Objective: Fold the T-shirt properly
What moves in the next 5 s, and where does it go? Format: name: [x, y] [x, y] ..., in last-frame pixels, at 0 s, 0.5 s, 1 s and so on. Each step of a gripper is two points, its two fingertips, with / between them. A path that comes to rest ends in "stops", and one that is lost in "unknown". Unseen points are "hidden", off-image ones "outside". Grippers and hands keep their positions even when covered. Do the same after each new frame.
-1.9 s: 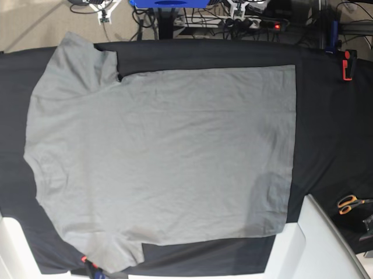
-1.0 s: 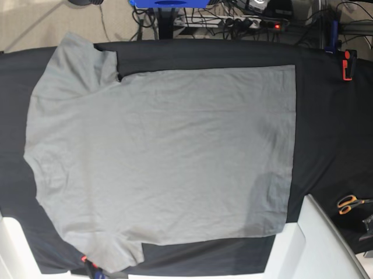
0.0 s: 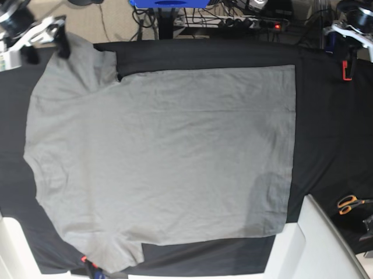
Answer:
robot's left gripper: [342, 59]/[339, 59] [342, 50]/[339, 51] [343, 51]/[341, 51] [343, 51]/[340, 51] [343, 50]/[340, 50] [342, 50]/[340, 50] [341, 47]/[339, 47] [341, 46]/[338, 47] [330, 67]/[325, 68] [315, 61]/[302, 68] [298, 74]/[288, 83]
robot's right gripper: [61, 63]/[35, 65] [51, 68]/[33, 60] [70, 56]/[55, 50] [66, 59]/[51, 53] [66, 60]/[46, 54] [39, 92]/[18, 86] [51, 74]/[33, 65] [70, 75]/[53, 67] [69, 64]/[68, 63] [69, 63]/[68, 63] [65, 64]/[65, 64]

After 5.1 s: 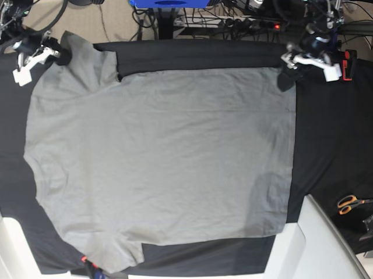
grey T-shirt: [156, 153] [156, 153] [157, 156] [159, 159] [159, 167] [160, 174] [162, 179] [162, 183] stops
robot's left gripper: [293, 76]/[283, 85] [274, 78]/[269, 81] [273, 71]/[272, 71] [285, 87]/[284, 88] [274, 119]/[273, 120] [267, 140]/[266, 141] [259, 151]/[258, 152] [265, 167]/[264, 167] [270, 165]/[269, 166] [274, 170]/[273, 171] [286, 173]/[278, 180]
robot's right gripper: [65, 64]/[65, 64] [65, 64]/[65, 63] [61, 63]/[60, 62] [57, 93]/[57, 93] [55, 127]/[55, 127] [58, 151]/[57, 150] [70, 174]/[70, 173] [65, 186]/[65, 186] [62, 190]/[62, 189] [62, 188]/[62, 188] [58, 198]/[48, 186]

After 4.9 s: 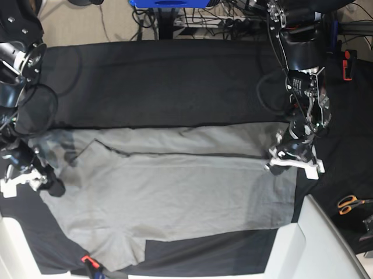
robot's left gripper: [277, 171]/[275, 173] [309, 138]/[296, 151] [304, 96]/[293, 108] [303, 96]/[291, 108] [299, 105]/[291, 120] [294, 124]/[284, 139] [300, 140]/[289, 154] [318, 126]/[310, 143] [308, 128]/[300, 145] [295, 139]/[288, 157] [286, 142]/[283, 148]
robot's right gripper: [56, 196]/[48, 186] [19, 156]/[11, 142] [38, 143]/[37, 127] [41, 146]/[40, 138] [44, 140]/[43, 140] stops

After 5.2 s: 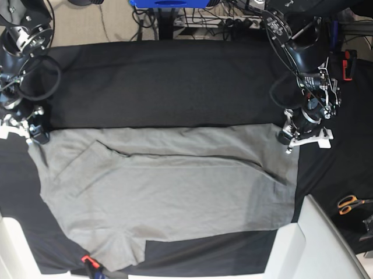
grey T-shirt: [162, 185] [160, 172] [159, 158] [159, 144] [159, 130] [159, 125] stops
robot's left gripper: [283, 143]/[283, 144] [287, 138]/[286, 138] [292, 115]/[292, 116] [295, 93]/[295, 93] [294, 83]/[293, 83] [293, 76]/[293, 76] [291, 70]/[291, 71] [331, 58]/[316, 72] [317, 99]/[317, 99] [324, 108]/[324, 108] [358, 97]/[357, 97]
robot's right gripper: [44, 140]/[44, 139] [38, 127]/[38, 126] [32, 109]/[32, 109] [35, 92]/[34, 92] [25, 78]/[25, 78] [26, 75]/[26, 74] [28, 72]/[27, 70] [31, 76]/[25, 62] [19, 112]/[6, 102] [33, 173]/[32, 172] [46, 183]/[29, 173]

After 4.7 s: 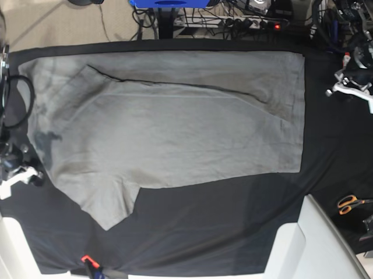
grey T-shirt: [160, 123] [160, 123] [160, 123] [161, 120] [161, 118] stops
robot's left gripper: [340, 102]/[339, 102] [357, 94]/[357, 94] [357, 93]/[356, 94] [357, 94]/[356, 94] [356, 94]/[356, 94] [354, 92]/[353, 92] [354, 93]/[354, 93] [359, 94]/[359, 94] [359, 94]/[359, 94] [359, 97]/[359, 97] [340, 124]/[319, 142]
robot's right gripper: [39, 186]/[34, 183] [55, 176]/[37, 167] [56, 171]/[55, 170] [55, 171]/[54, 171] [48, 161]/[48, 161] [48, 137]/[46, 137] [52, 177]/[33, 168] [69, 182]/[50, 174] [89, 186]/[69, 180] [81, 181]/[80, 181] [80, 184]/[80, 184]

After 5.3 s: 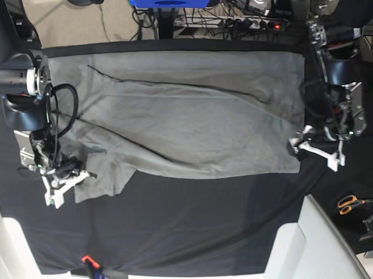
robot's left gripper: [316, 137]/[291, 152] [303, 140]/[287, 150] [295, 142]/[294, 142] [301, 131]/[300, 131] [302, 131]/[301, 132] [332, 137]/[310, 148] [311, 150]/[290, 162] [310, 147]/[290, 159] [299, 151]/[298, 151] [295, 164]/[295, 164] [299, 184]/[298, 184]
robot's right gripper: [81, 184]/[80, 184] [81, 185]/[81, 184] [80, 184]/[80, 184] [80, 184]/[80, 184] [81, 184]/[81, 184] [81, 185]/[81, 185] [81, 185]/[80, 184] [81, 185]/[81, 184] [81, 184]/[81, 184] [77, 193]/[76, 193] [70, 212]/[69, 212]

